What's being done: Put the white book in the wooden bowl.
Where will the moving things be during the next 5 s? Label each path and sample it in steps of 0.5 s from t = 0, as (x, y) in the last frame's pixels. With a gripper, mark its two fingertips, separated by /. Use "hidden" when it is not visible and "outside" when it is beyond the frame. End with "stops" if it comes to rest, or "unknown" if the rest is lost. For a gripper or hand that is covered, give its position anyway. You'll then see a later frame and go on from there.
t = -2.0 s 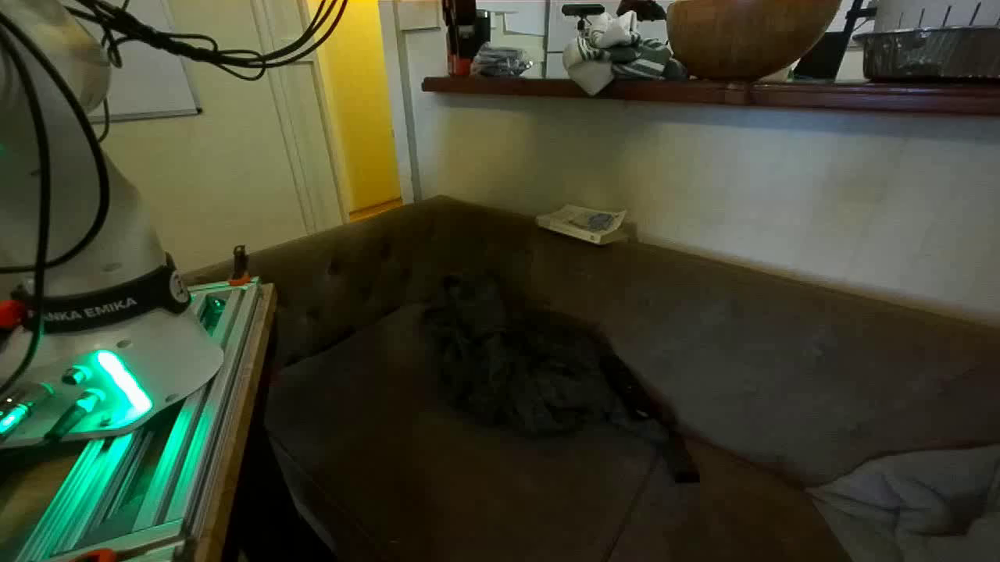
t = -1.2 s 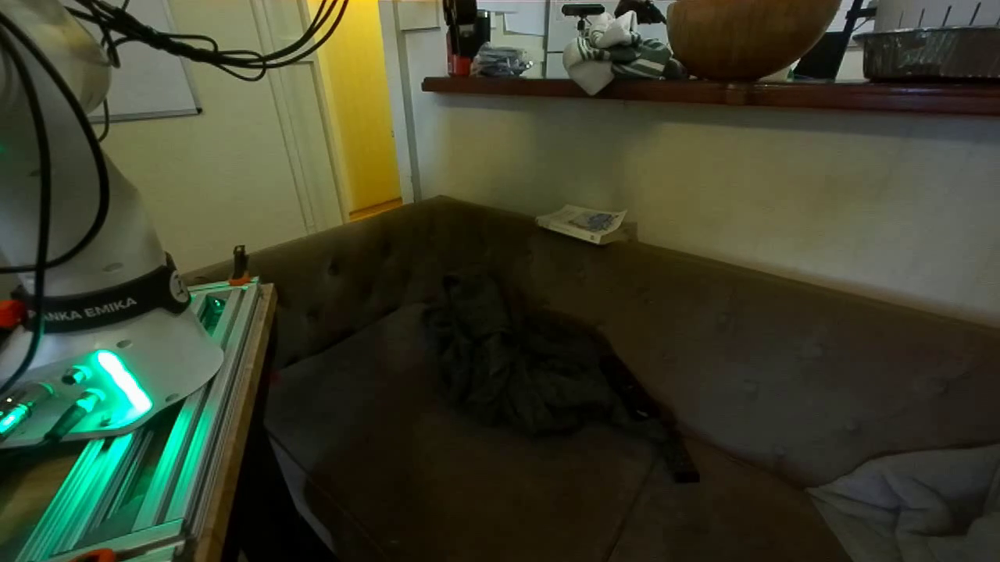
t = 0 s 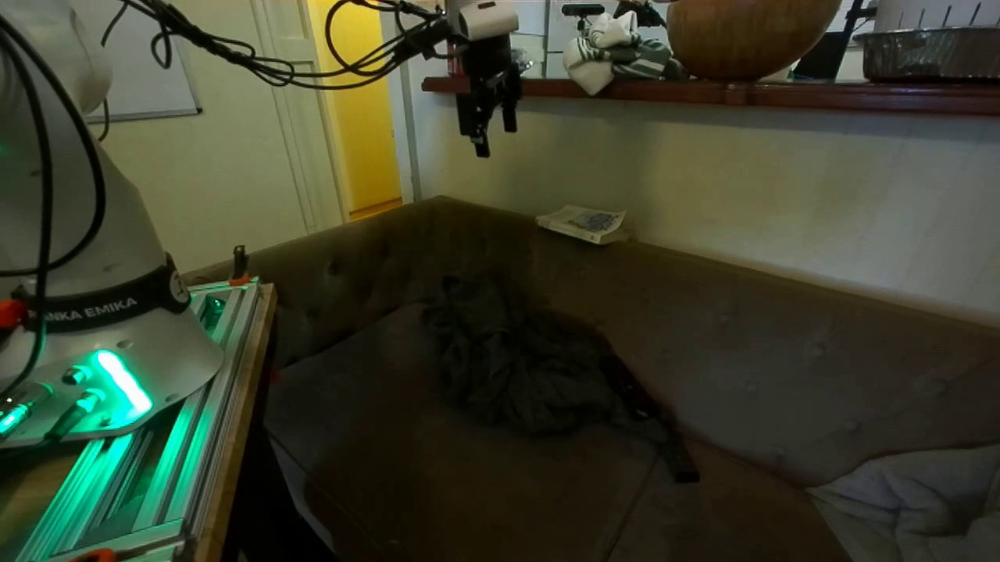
gripper: (486, 156)/(511, 133) (509, 170)/(537, 144) (547, 175)/(580, 143) (529, 189)/(562, 163) (527, 204)/(559, 179) (539, 212)/(561, 180) (540, 235)/(559, 206) (536, 247)/(554, 221) (537, 246)/(555, 220) (537, 247)/(555, 220) (548, 251)/(562, 224)

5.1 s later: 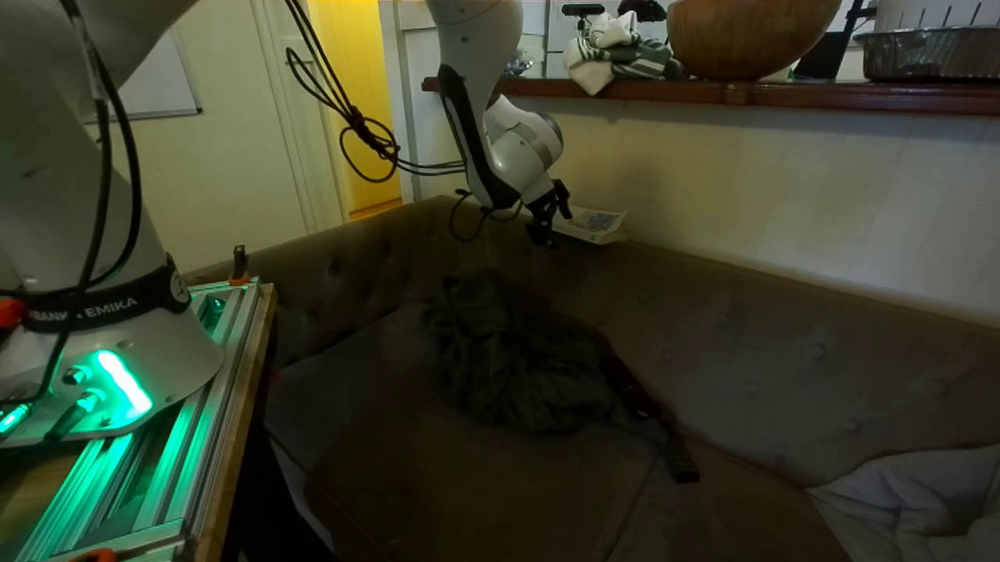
white book: (583, 225) (583, 225) (583, 225) (585, 222) (588, 216) (590, 214) (591, 215) (630, 144) (660, 99) (670, 81) hidden
gripper: (554, 247)/(567, 219) (562, 239)/(572, 211) (568, 243)/(578, 215) (577, 239)/(583, 223) (584, 222)/(586, 213) (584, 217)/(588, 209) (587, 205)/(594, 197) (616, 138)/(626, 128) (627, 106)/(638, 94) (676, 23)/(687, 8) outside

